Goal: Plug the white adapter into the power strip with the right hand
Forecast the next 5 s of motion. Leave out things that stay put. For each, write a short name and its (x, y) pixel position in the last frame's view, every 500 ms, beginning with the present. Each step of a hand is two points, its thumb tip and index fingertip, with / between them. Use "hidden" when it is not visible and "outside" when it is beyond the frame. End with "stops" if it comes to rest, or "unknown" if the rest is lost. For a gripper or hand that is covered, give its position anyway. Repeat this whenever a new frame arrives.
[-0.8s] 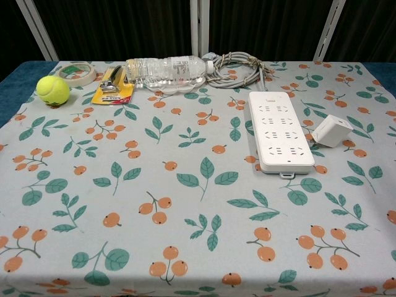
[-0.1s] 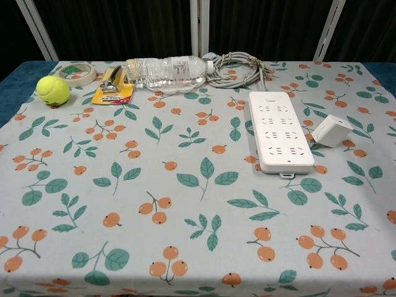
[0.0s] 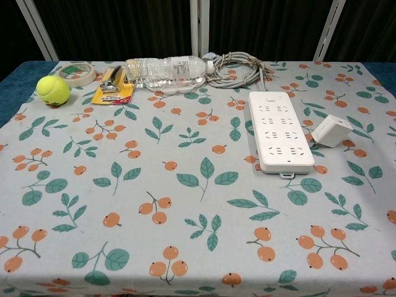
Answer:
white power adapter: (332, 131) (332, 131) (332, 131) (331, 129) (331, 106) (306, 95) (290, 102) (295, 105) (294, 108) (293, 110) (295, 111)
right robot hand: outside outside (339, 139)/(327, 119) (338, 133)/(329, 115) (338, 111)/(329, 92) (311, 98)/(301, 79) (293, 105)/(285, 87) (298, 108)/(290, 90) (298, 111)/(289, 93) (296, 114)/(288, 95) (299, 114)/(285, 98)

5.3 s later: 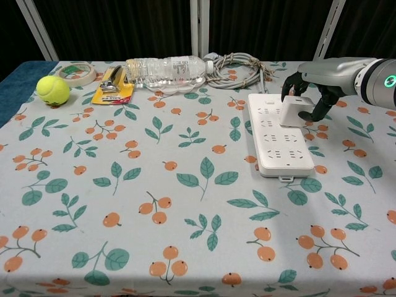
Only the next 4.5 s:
right robot hand: (300, 114)/(283, 100) (313, 100)/(291, 79) (293, 60)/(293, 55) (278, 65)/(279, 59) (269, 75)/(269, 69) (258, 79)/(258, 73) (250, 83)/(250, 76) (255, 76)/(255, 69) (265, 58)/(265, 51) (320, 50)/(321, 38)

